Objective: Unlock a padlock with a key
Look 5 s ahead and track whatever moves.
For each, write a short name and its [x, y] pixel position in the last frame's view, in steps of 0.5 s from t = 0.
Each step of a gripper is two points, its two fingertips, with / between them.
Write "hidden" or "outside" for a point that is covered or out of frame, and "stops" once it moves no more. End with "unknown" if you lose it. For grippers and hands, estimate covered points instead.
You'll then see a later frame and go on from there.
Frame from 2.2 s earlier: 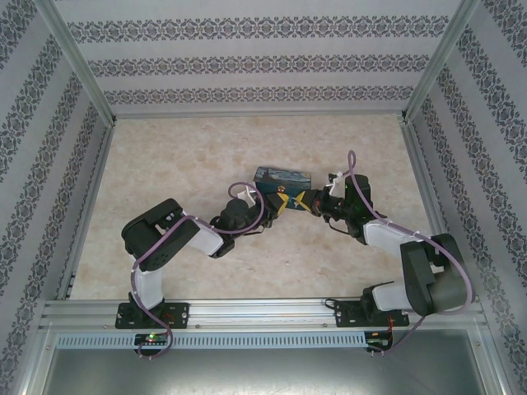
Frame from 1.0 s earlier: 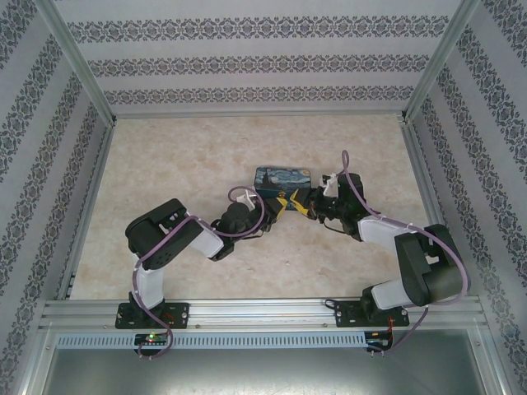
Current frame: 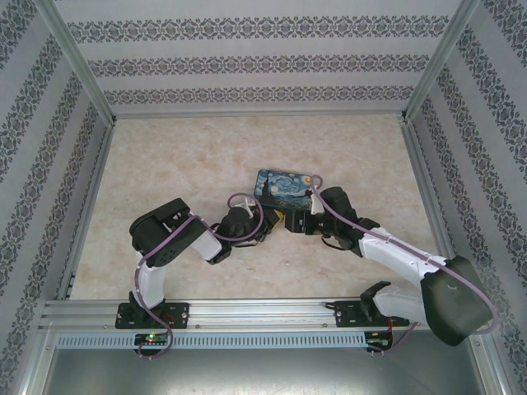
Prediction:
robot's left gripper: [282, 216]/[282, 215] [286, 217]/[286, 216] [286, 217]/[286, 216] [284, 215]/[284, 214] [283, 215]/[283, 214] [273, 223]/[280, 216] [257, 221]/[272, 210] [244, 207]/[266, 196] [238, 204]/[261, 194] stops
robot's right gripper: [285, 219]/[297, 219] [286, 226]/[295, 222] [288, 225]/[296, 221] [290, 219]/[291, 218] [283, 216]/[296, 213] [280, 211]/[294, 212] [284, 199]/[297, 202] [286, 204]/[299, 207] [285, 210]/[297, 212] [284, 212]/[294, 213] [280, 212]/[289, 212]

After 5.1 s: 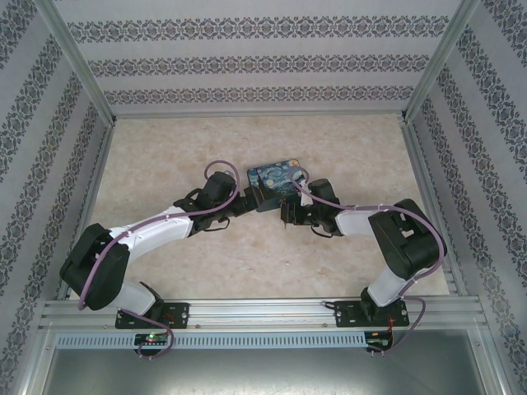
Starry Night tin box: [278, 185] [278, 185] [278, 185] [280, 186] [282, 187] [284, 188] [286, 188] [289, 188] [288, 186] stops
small blue padlock: [284, 211] [283, 211] [282, 211] [286, 211] [289, 211] [292, 211] [295, 209] [298, 207] [302, 203] [306, 200] [305, 212]
small metal key: [285, 225] [284, 224] [284, 225] [285, 224] [286, 223] [288, 223] [290, 220] [291, 218] [295, 213] [300, 210] [299, 221]
robot's left gripper: [237, 207]/[260, 196] [237, 207]/[260, 196] [237, 207]/[260, 196] [237, 207]/[260, 196] [236, 192]/[262, 186] [243, 190]/[272, 191] [246, 192]/[274, 196] [249, 191]/[278, 196] [251, 191]/[279, 196] [253, 189]/[281, 195] [256, 185]/[284, 191]
robot's right gripper: [280, 212]/[288, 213] [284, 215]/[290, 215] [284, 214]/[290, 215] [284, 212]/[285, 213] [289, 214]/[290, 214] [294, 214]/[294, 214] [297, 212]/[297, 212] [300, 210]/[300, 210] [301, 207]/[301, 208] [310, 194]/[310, 194] [309, 213]/[309, 213]

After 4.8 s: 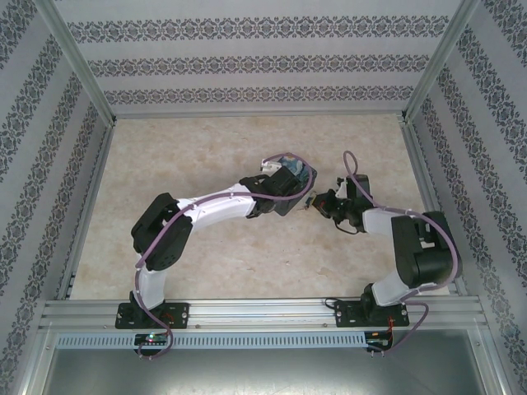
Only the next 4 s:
small blue padlock: [310, 200] [288, 230] [276, 241] [271, 242] [265, 243] stops
small metal key: [303, 209] [285, 241] [274, 252] [268, 255] [263, 257] stops
robot's left gripper: [253, 188]/[281, 194] [259, 188]/[287, 194] [233, 180]/[264, 181] [214, 190]/[246, 189] [173, 189]/[206, 186] [141, 188]/[173, 183] [149, 186]/[178, 183] [152, 184]/[180, 182] [155, 182]/[183, 182]
robot's right gripper: [311, 202]/[312, 202] [292, 230]/[293, 230] [263, 249]/[264, 249] [274, 228]/[287, 232] [321, 191]/[342, 203] [357, 180]/[385, 192] [357, 175]/[386, 182] [345, 178]/[373, 181] [343, 177]/[372, 179]

